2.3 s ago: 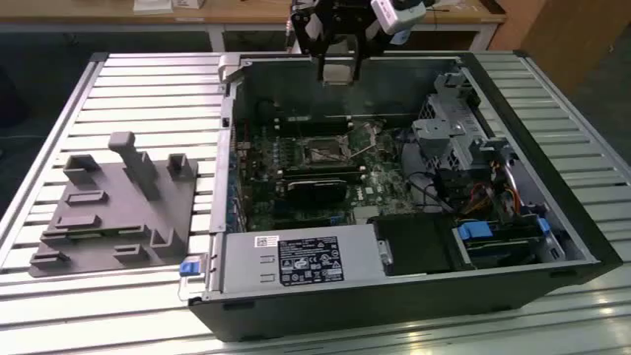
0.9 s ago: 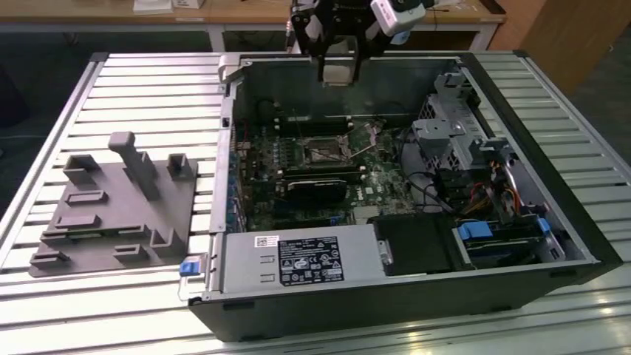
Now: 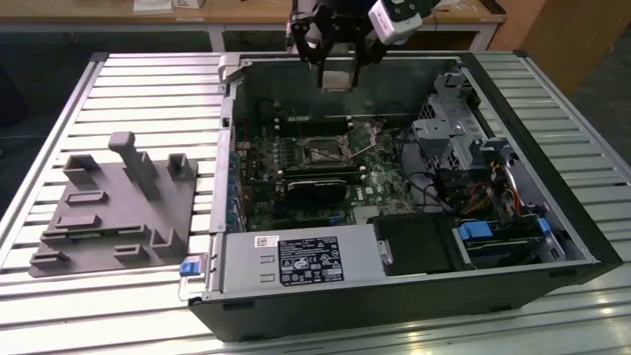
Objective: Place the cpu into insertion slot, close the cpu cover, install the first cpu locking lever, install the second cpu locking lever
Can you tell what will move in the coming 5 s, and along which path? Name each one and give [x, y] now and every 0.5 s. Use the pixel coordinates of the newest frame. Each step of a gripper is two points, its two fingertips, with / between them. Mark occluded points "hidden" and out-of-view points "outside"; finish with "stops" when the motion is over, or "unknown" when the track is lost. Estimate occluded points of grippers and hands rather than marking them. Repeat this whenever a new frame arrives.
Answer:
square silver CPU: [336, 81] [336, 85] [335, 88] [335, 91] [335, 94] [335, 97] [335, 102] [335, 106] [335, 110] [335, 114] [335, 118]
gripper: [350, 92]/[322, 92] [349, 95]/[321, 95] [348, 99]/[321, 99] [349, 102]/[321, 101] [349, 105]/[322, 102] [349, 109]/[322, 105] [349, 113]/[323, 108] [349, 118]/[324, 110] [349, 122]/[325, 113] [349, 126]/[326, 116] [349, 130]/[327, 119]

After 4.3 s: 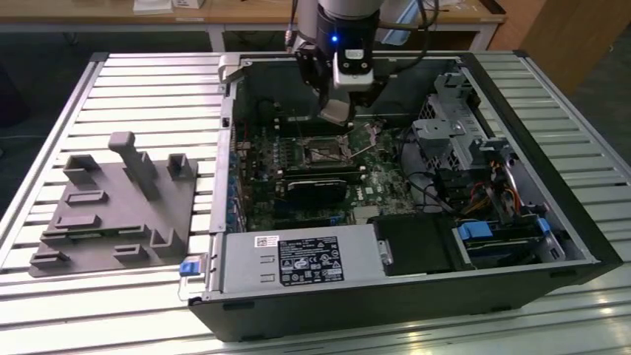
square silver CPU: [335, 112] [335, 116] [335, 120] [335, 122] [335, 125] [335, 127] [335, 130] [335, 132] [335, 133] stops
gripper: [349, 124]/[326, 115] [349, 129]/[327, 118] [349, 133]/[328, 121] [348, 137]/[329, 123] [348, 140]/[330, 126] [347, 143]/[331, 127] [346, 145]/[332, 129] [346, 147]/[334, 130] [345, 149]/[335, 131] [344, 152]/[336, 134] [343, 155]/[337, 137]

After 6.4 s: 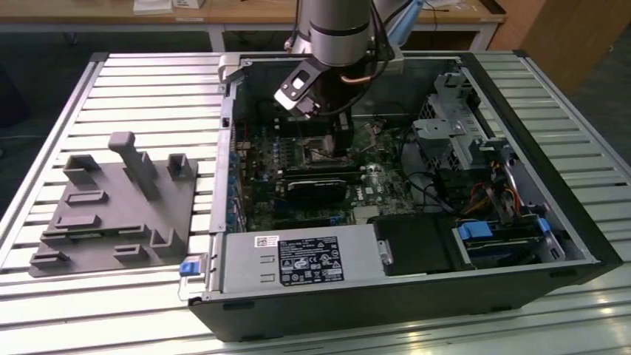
gripper: [339, 160]/[335, 142] [337, 160]/[333, 142] [336, 159]/[332, 141] [334, 158]/[330, 141] [331, 160]/[328, 143] [330, 161]/[327, 144] stops

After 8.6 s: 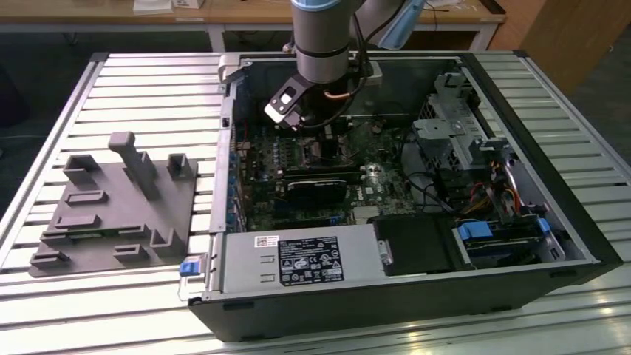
gripper: [326, 165]/[323, 148] [327, 166]/[323, 146] [327, 164]/[323, 144] [327, 160]/[324, 140] [328, 157]/[324, 137] [328, 157]/[324, 137] [327, 156]/[324, 140] [327, 153]/[325, 144] stops

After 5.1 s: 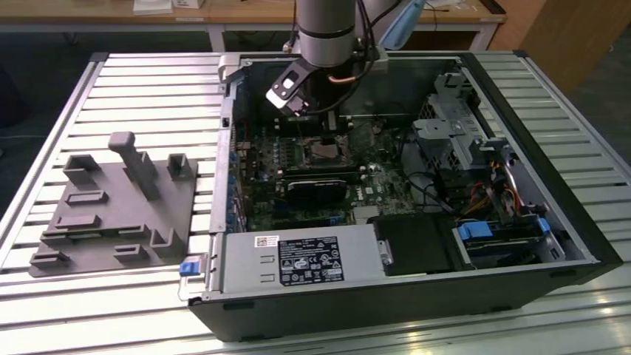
gripper: [328, 148]/[328, 148] [329, 145]/[329, 145] [329, 138]/[329, 137] [330, 132]/[330, 132] [330, 132]/[330, 132] [330, 132]/[330, 132] [331, 132]/[331, 132] [335, 132]/[335, 131] [342, 131]/[341, 131] [350, 130]/[350, 130] [359, 129]/[359, 129]

